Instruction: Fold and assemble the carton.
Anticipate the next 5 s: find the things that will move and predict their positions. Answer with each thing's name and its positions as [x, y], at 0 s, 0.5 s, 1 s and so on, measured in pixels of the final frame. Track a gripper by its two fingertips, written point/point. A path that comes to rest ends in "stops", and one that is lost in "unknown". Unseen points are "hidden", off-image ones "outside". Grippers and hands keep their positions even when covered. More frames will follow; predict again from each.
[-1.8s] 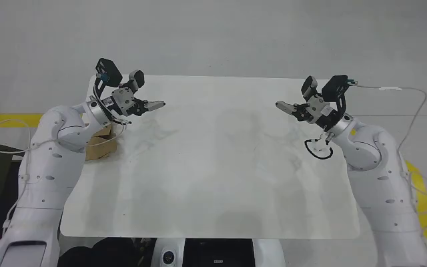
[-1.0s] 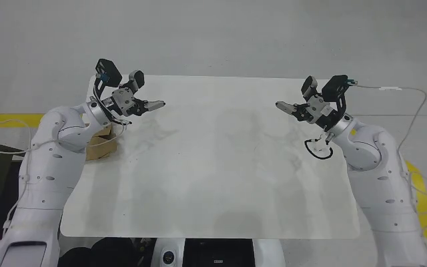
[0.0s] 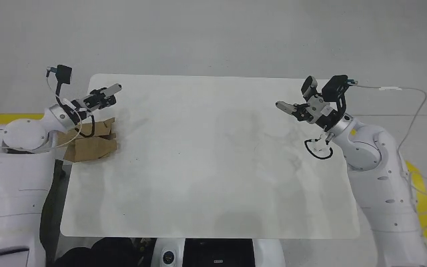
brown cardboard carton: [87, 140] [87, 140] [87, 140] [87, 140] [87, 140] [87, 140] [87, 140] [87, 140] [87, 140] [88, 134] [96, 119]
robot's left gripper: [113, 95]/[120, 86] [74, 93]/[68, 75] [42, 108]/[25, 85] [30, 132]/[15, 107] [31, 146]/[35, 121] [43, 149]/[52, 125] [44, 147]/[50, 123] [50, 163]/[41, 136] [64, 153]/[48, 129] [57, 132]/[55, 129] [59, 107]/[59, 107]

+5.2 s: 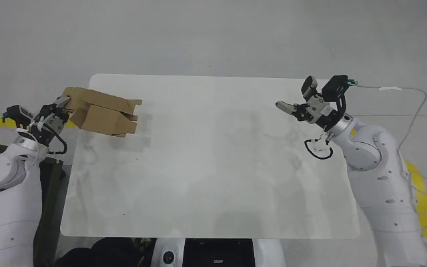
brown cardboard carton: [102, 111] [145, 120] [187, 130] [200, 148] [207, 154] [206, 154] [207, 155] [208, 155] [210, 154] [216, 149] [224, 147]
robot's left gripper: [70, 96]/[69, 96] [116, 82]/[116, 82] [174, 95]/[174, 95] [205, 111]/[205, 111] [216, 119]/[217, 119] [216, 119]/[217, 119] [216, 119]/[217, 119] [216, 119]/[217, 119] [218, 119]/[218, 119] [227, 112]/[227, 112] [235, 112]/[236, 112]
robot's right gripper: [276, 105]/[301, 80] [276, 105]/[301, 80] [276, 105]/[301, 80] [276, 105]/[301, 80] [276, 105]/[301, 80] [276, 105]/[301, 80] [276, 105]/[301, 80] [274, 109]/[297, 83] [259, 127]/[269, 109] [246, 144]/[247, 127] [238, 149]/[235, 133]

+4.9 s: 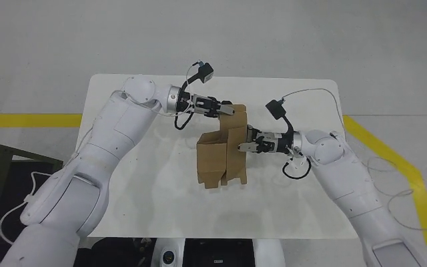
brown cardboard carton: [223, 148] [224, 146] [225, 146] [229, 136] [234, 127] [238, 120] [234, 125] [231, 131] [231, 141] [231, 151] [233, 133]
robot's left gripper: [235, 113]/[235, 113] [238, 113]/[238, 113] [240, 107]/[244, 104] [209, 101]/[216, 97] [209, 120]/[219, 120] [217, 125]/[223, 126] [219, 127]/[219, 127] [213, 141]/[213, 141] [216, 152]/[216, 152] [213, 153]/[213, 153] [205, 137]/[211, 136]
robot's right gripper: [240, 149]/[237, 132] [227, 143]/[226, 139] [225, 142]/[225, 141] [236, 124]/[236, 124] [239, 114]/[239, 114] [239, 113]/[239, 113] [245, 110]/[243, 109] [263, 127]/[257, 121] [251, 137]/[247, 132] [247, 134]/[247, 134] [253, 120]/[252, 120]

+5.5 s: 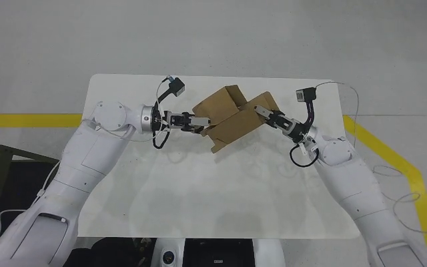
brown cardboard carton: [235, 116] [235, 116] [237, 115] [238, 114] [237, 114] [235, 115] [235, 116] [233, 116] [220, 125] [214, 137] [219, 142]
robot's left gripper: [204, 125]/[209, 122] [203, 123]/[204, 119] [205, 121]/[204, 117] [205, 121]/[204, 116] [205, 116]/[205, 107] [207, 116]/[209, 107] [208, 116]/[210, 111] [208, 114]/[208, 114] [206, 117]/[206, 117] [206, 132]/[206, 132] [212, 136]/[212, 136]
robot's right gripper: [254, 107]/[254, 107] [257, 106]/[257, 106] [256, 107]/[256, 107] [258, 105]/[258, 105] [257, 107]/[257, 107] [255, 107]/[255, 107] [255, 108]/[255, 108] [255, 108]/[255, 108] [272, 115]/[272, 109] [255, 143]/[246, 132] [242, 146]/[235, 137]

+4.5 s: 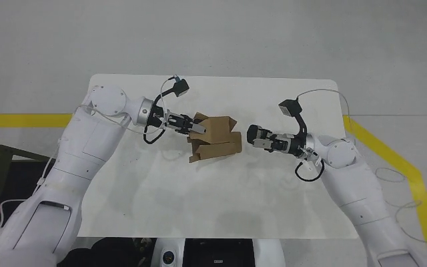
brown cardboard carton: [214, 138] [219, 142] [218, 142] [219, 143] [219, 144] [223, 143] [227, 145] [229, 142] [231, 139] stops
robot's left gripper: [206, 132]/[206, 132] [212, 136]/[212, 136] [213, 137]/[213, 137] [212, 139]/[212, 139] [212, 138]/[212, 138] [210, 139]/[210, 139] [210, 140]/[211, 140] [211, 141]/[212, 141] [208, 138]/[213, 138] [215, 138]/[218, 139] [222, 137]/[226, 138]
robot's right gripper: [254, 144]/[245, 133] [241, 146]/[235, 136] [236, 145]/[231, 138] [235, 140]/[232, 137] [231, 140]/[229, 138] [231, 138]/[230, 138] [224, 142]/[223, 142] [223, 141]/[223, 141] [225, 136]/[225, 136] [223, 135]/[223, 135] [221, 135]/[221, 135]

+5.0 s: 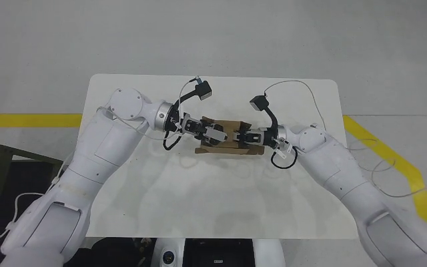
brown cardboard carton: [228, 138] [232, 136] [231, 143] [227, 153] [228, 146] [231, 132] [233, 120] [233, 116] [230, 113] [239, 117] [244, 134]
robot's left gripper: [222, 137]/[226, 138] [223, 134]/[226, 135] [214, 132]/[217, 130] [213, 133]/[216, 131] [213, 133]/[217, 131] [215, 138]/[219, 136] [216, 140]/[220, 139] [218, 142]/[223, 141] [218, 140]/[222, 138] [213, 140]/[217, 137] [197, 135]/[207, 128]
robot's right gripper: [221, 135]/[221, 135] [225, 132]/[225, 132] [227, 141]/[227, 141] [219, 154]/[219, 153] [224, 143]/[224, 143] [228, 127]/[228, 126] [227, 117]/[227, 117] [226, 113]/[226, 113] [221, 118]/[221, 118] [233, 116]/[233, 116] [240, 134]/[240, 134]

